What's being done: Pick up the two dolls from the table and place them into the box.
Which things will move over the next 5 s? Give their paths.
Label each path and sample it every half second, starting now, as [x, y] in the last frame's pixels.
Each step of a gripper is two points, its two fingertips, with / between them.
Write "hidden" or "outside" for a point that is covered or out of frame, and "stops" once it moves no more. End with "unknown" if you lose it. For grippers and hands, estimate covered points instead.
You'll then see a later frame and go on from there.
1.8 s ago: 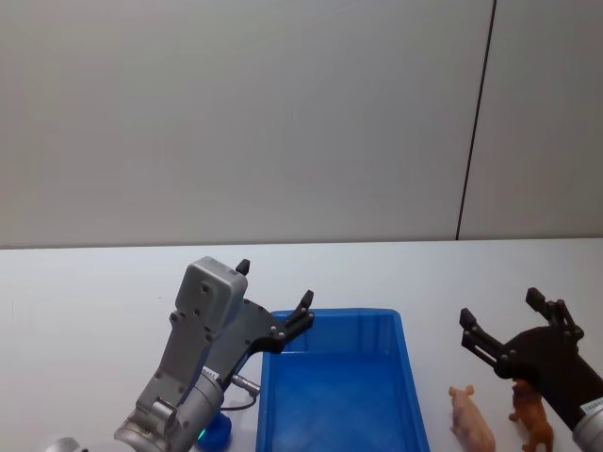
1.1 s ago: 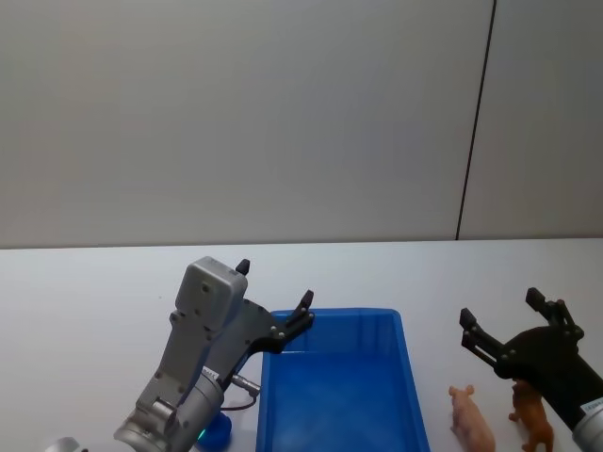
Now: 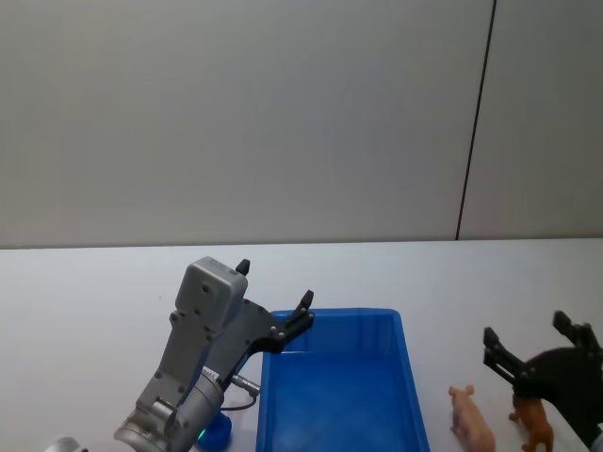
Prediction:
brown toy lion: [531, 413] [531, 413] [529, 407] [526, 400] [524, 394] [482, 348] [412, 395] [354, 433] [345, 439] [336, 445] [329, 450]
robot's right gripper: [487, 334]/[553, 317] [515, 373]/[581, 359] [513, 411]/[576, 397] [517, 429]/[555, 420] [522, 415]/[540, 411] [482, 370]/[500, 364] [407, 352]/[423, 343] [340, 353]/[373, 330] [353, 348]/[405, 318] [406, 353]/[462, 328] [440, 389]/[498, 366]

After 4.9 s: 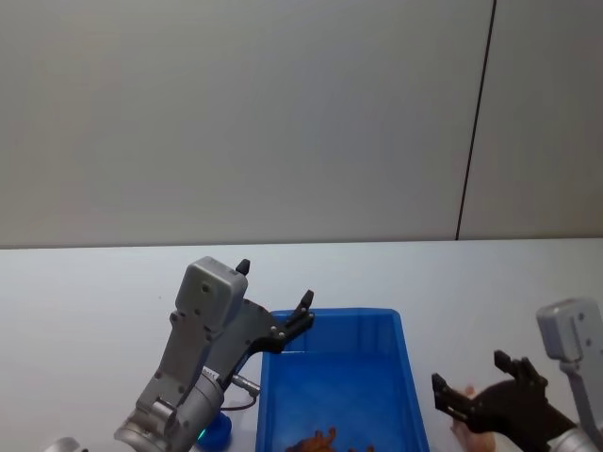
pink toy pig: [471, 422] [471, 422] [471, 422] [472, 411] [463, 365] [416, 328] [324, 372] [304, 383] stops
robot's left gripper: [245, 265]/[305, 295] [245, 265]/[305, 295] [245, 265]/[305, 295] [245, 265]/[305, 295] [245, 265]/[305, 295] [245, 265]/[305, 295] [245, 265]/[305, 295] [245, 265]/[305, 295] [245, 265]/[305, 295] [226, 279]/[287, 307] [197, 310]/[258, 335]
robot's right gripper: [435, 381]/[493, 357] [450, 422]/[508, 399] [458, 450]/[499, 434] [465, 441]/[486, 432] [460, 393]/[482, 383] [413, 355]/[434, 343] [367, 356]/[406, 331] [394, 352]/[450, 324] [442, 346]/[503, 323] [457, 345]/[520, 324] [461, 344]/[524, 324]

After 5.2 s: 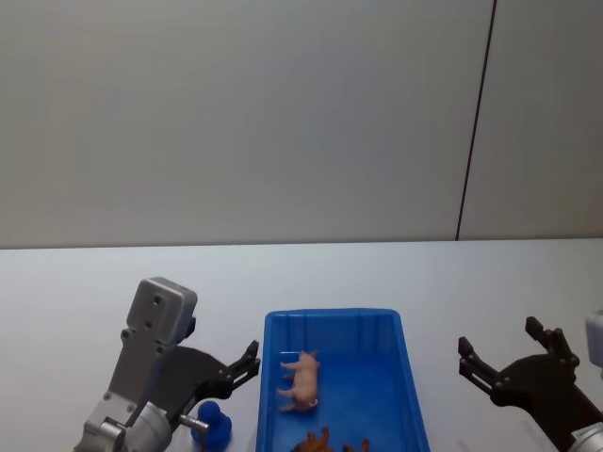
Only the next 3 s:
blue rubber duck: [212, 428] [212, 428] [212, 427] [213, 422] [216, 400] [238, 347] [269, 320]
robot's left gripper: [191, 322]/[251, 346] [187, 356]/[244, 379] [190, 381]/[239, 401] [200, 403]/[224, 412] [208, 383]/[221, 389] [229, 328]/[239, 332] [274, 298]/[287, 306]

